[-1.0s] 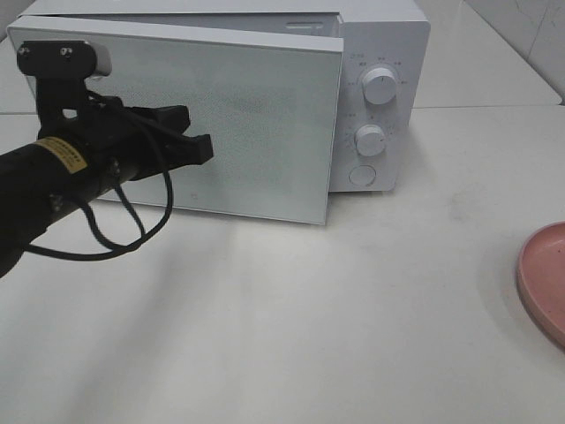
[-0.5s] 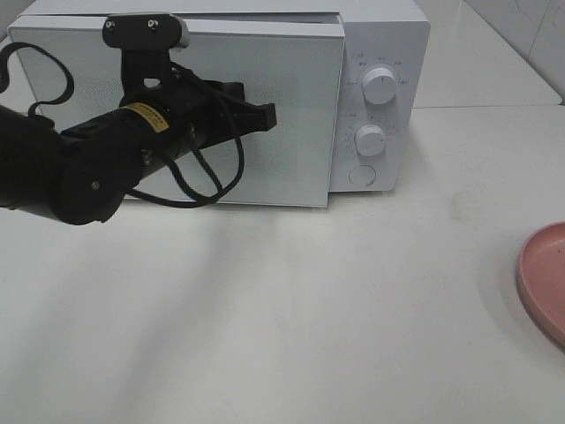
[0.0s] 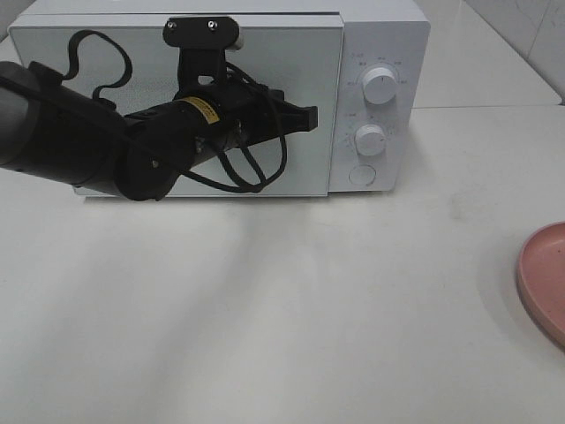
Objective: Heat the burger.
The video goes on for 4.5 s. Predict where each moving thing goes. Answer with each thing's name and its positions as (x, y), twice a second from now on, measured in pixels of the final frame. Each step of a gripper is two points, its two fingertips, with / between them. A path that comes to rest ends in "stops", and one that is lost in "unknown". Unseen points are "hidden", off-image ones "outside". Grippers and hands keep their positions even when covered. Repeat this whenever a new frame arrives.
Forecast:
black robot gripper: (316, 117)/(282, 98) (327, 129)/(295, 114) (331, 157)/(305, 138) (287, 231)/(284, 183) (165, 226)/(161, 170) (67, 222)/(62, 159) outside outside outside outside

